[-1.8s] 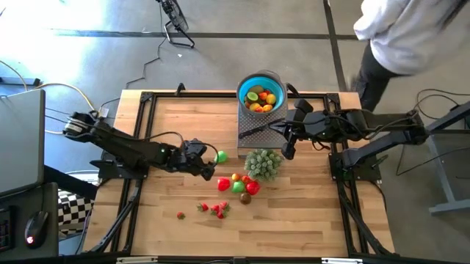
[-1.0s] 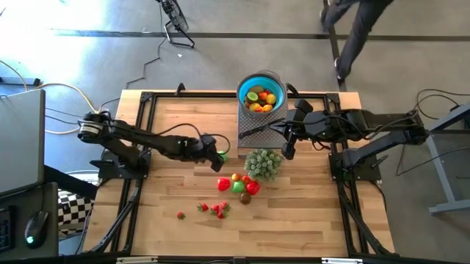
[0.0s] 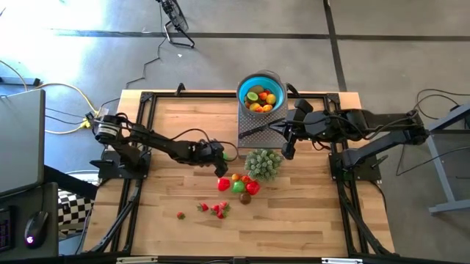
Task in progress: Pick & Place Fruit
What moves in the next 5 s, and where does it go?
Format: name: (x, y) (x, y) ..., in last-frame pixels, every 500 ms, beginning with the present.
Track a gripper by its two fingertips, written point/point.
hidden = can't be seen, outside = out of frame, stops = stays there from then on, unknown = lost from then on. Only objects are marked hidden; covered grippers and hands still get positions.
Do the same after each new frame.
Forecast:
green toy pear: (220, 157) (220, 157) (220, 157) (220, 157) (220, 157) (221, 156) (221, 152) (219, 146) (221, 135) (224, 124) (226, 112)
robot's left gripper: (217, 152)/(227, 164) (217, 152)/(226, 164) (216, 152)/(226, 164) (218, 154)/(224, 161) (218, 154)/(224, 161) (218, 155)/(224, 162) (218, 151)/(223, 158) (219, 144)/(224, 151) (217, 134)/(221, 140) (218, 129)/(220, 137) (224, 112)/(227, 119)

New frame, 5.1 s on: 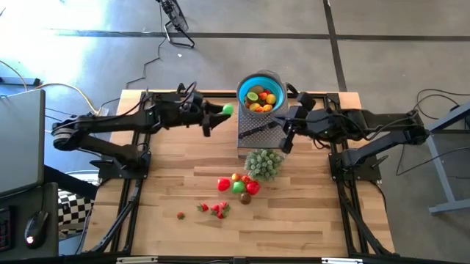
green toy pear: (227, 110) (239, 101) (251, 93) (256, 91) (255, 94) (255, 95) (255, 99) (254, 104) stops
robot's left gripper: (228, 109)/(230, 115) (241, 90)/(245, 95) (253, 86)/(257, 92) (254, 90)/(258, 96) (253, 94)/(258, 100) (254, 92)/(259, 99) (253, 91)/(259, 99) (258, 92)/(261, 96) (258, 92)/(261, 96) (259, 93)/(260, 94) (259, 97)/(260, 98)
robot's right gripper: (271, 118)/(271, 118) (276, 106)/(276, 106) stops

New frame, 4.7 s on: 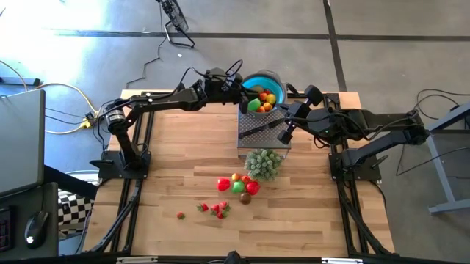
robot's left gripper: (259, 94)/(260, 95) (258, 98)/(259, 100) (258, 101)/(260, 101) (258, 102)/(259, 103) (252, 115)/(253, 117) (230, 130)/(230, 132) (200, 147)/(199, 149) (191, 148)/(191, 150) (194, 149)/(194, 152) (194, 149)/(194, 151) (197, 143)/(197, 144)
robot's right gripper: (277, 105)/(277, 105) (277, 105)/(277, 105) (277, 105)/(277, 105) (278, 101)/(278, 101) (276, 100)/(276, 100) (276, 98)/(276, 98) (273, 101)/(273, 101) (268, 108)/(268, 108) (269, 110)/(269, 110) (267, 117)/(267, 117) (266, 129)/(266, 129)

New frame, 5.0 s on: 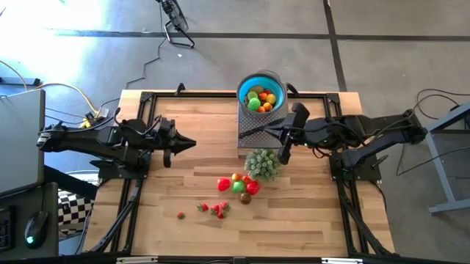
robot's left gripper: (197, 143)/(197, 144) (205, 164)/(205, 164) (205, 167)/(205, 167) (210, 175)/(210, 175) (211, 169)/(212, 175) (210, 164)/(213, 180) (210, 162)/(214, 182) (214, 170)/(217, 190) (220, 174)/(223, 193) (223, 173)/(224, 192) (224, 174)/(226, 193)

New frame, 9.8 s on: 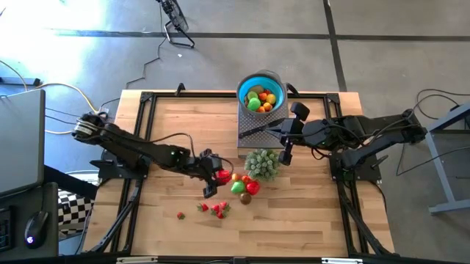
red toy fruit: (223, 177) (220, 163) (218, 148) (221, 129) (228, 108) (241, 94) (251, 86) (255, 86) (255, 88) (252, 91) (249, 94)
robot's left gripper: (224, 172)/(225, 184) (220, 157)/(223, 170) (220, 144)/(223, 157) (219, 121)/(224, 134) (227, 107)/(234, 116) (238, 91)/(245, 99) (249, 80)/(257, 88) (253, 81)/(261, 89) (251, 84)/(259, 93) stops
robot's right gripper: (267, 130)/(267, 130) (267, 130)/(267, 130) (267, 130)/(267, 130) (269, 125)/(269, 125) (272, 119)/(272, 119) (283, 104)/(283, 104) (287, 95)/(287, 95) stops

